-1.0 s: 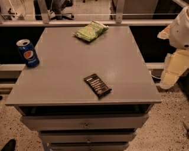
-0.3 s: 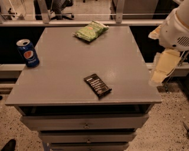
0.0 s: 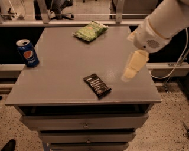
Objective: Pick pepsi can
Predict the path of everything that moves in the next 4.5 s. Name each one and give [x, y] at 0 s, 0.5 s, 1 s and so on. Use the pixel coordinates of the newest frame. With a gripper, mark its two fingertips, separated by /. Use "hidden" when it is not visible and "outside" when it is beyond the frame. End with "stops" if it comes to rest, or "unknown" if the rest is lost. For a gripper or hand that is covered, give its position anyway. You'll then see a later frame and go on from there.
blue Pepsi can: [28, 53] [28, 53] [28, 53] [28, 53] [28, 53] [28, 53] [28, 53] [29, 53] [31, 52] [38, 42]
robot gripper: [125, 80]/[128, 38] [96, 71]/[104, 33] [80, 70]/[91, 34] [65, 71]/[79, 37] [46, 67]/[62, 37] [30, 64]/[49, 37] [16, 64]/[36, 39] [13, 61]/[29, 43] [18, 57]/[29, 45] [26, 47]/[36, 35]

